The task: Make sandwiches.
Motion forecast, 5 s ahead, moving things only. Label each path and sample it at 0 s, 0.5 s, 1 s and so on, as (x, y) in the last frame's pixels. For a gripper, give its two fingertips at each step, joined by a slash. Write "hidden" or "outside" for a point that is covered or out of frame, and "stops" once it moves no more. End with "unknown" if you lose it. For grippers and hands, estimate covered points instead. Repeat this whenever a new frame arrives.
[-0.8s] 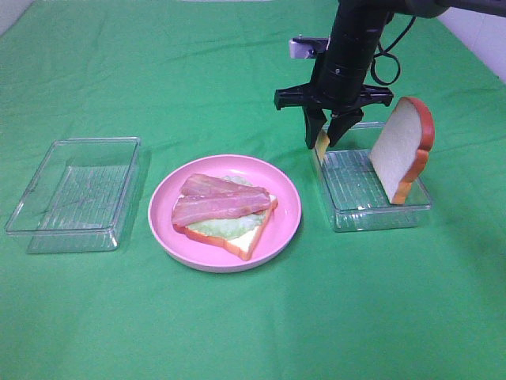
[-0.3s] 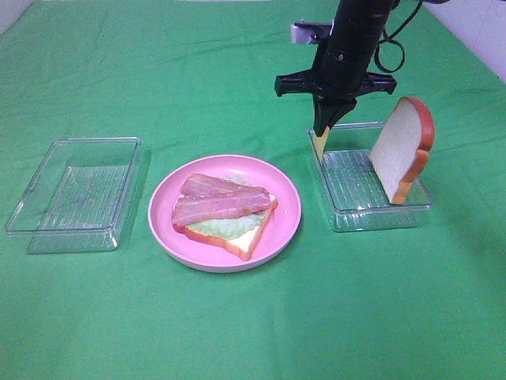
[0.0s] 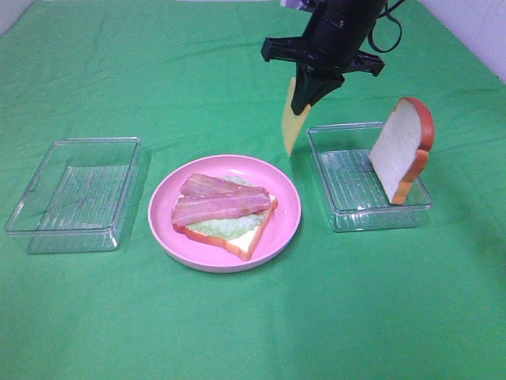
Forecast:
yellow cheese slice: (294, 116) (250, 152) (205, 187) (215, 194) (221, 198) stops
white bread slice: (402, 150) (402, 150) (402, 150) (402, 150) (402, 150) (402, 150) (402, 150) (402, 150) (401, 149) (379, 94) (271, 78)
black robot gripper: (296, 115)/(302, 110) (258, 149)/(264, 144) (220, 183)/(225, 179) (231, 189)/(245, 183) (247, 153)/(287, 141) (320, 76)/(375, 72) (355, 96)/(401, 94) (385, 124)/(422, 123) (407, 137)/(428, 131) (391, 83)/(414, 78) (295, 66)/(316, 74)

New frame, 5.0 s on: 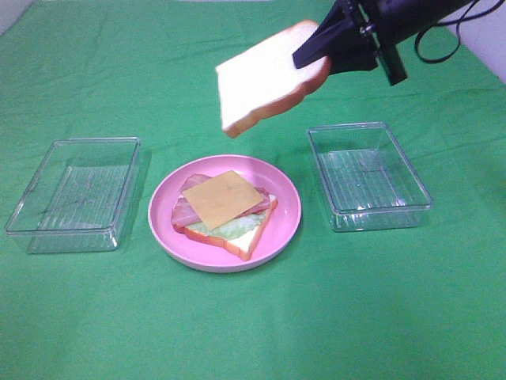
white bread slice: (271, 78) (212, 135) (205, 177) (218, 196) (222, 199) stops
black robot gripper: (295, 66)/(316, 74) (231, 128)/(252, 136) (220, 170)/(240, 177) (225, 185)/(266, 204) (281, 176)/(334, 181) outside outside outside outside outside outside

